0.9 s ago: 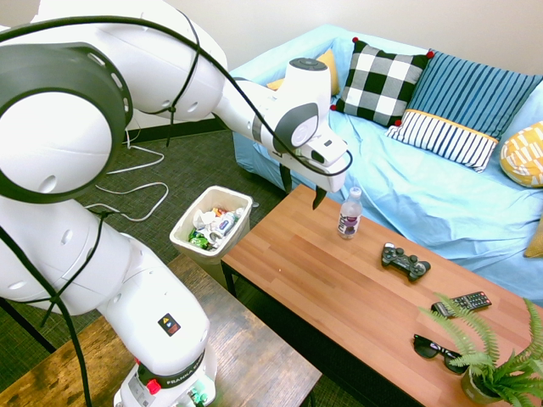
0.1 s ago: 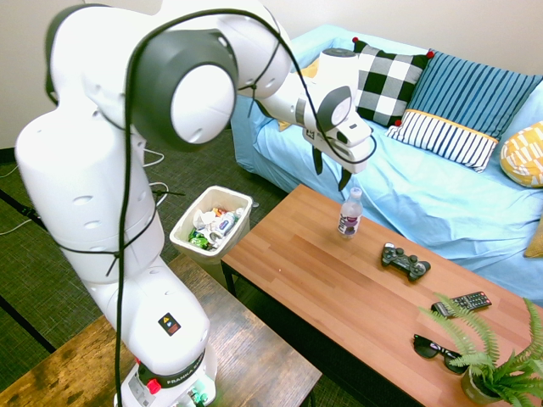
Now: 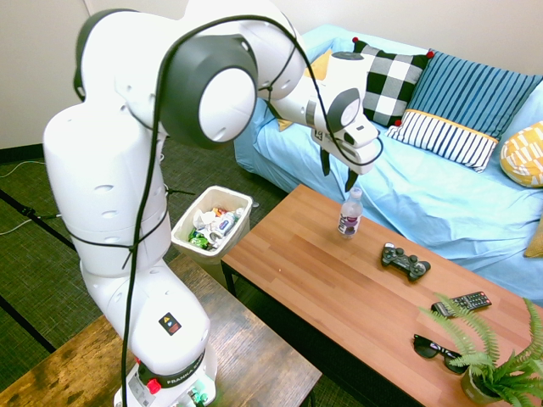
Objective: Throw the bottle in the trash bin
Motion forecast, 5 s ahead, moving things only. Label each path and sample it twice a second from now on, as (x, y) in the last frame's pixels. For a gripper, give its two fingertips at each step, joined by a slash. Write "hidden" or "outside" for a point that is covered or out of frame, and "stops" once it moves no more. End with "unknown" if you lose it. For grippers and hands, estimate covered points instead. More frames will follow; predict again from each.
clear plastic bottle: (350, 214) (350, 214) (350, 214) (350, 214) (351, 215) (326, 203) (283, 180) (242, 161) (225, 187) (222, 193) (220, 216)
gripper: (349, 190)/(330, 175) (364, 202)/(348, 187) (367, 208)/(352, 193) (368, 211)/(353, 196) (363, 208)/(354, 199) (362, 196)/(356, 190) (307, 140)/(300, 135) (242, 147)/(235, 144) (226, 173)/(218, 172) (222, 179)/(215, 178) (222, 177)/(211, 176)

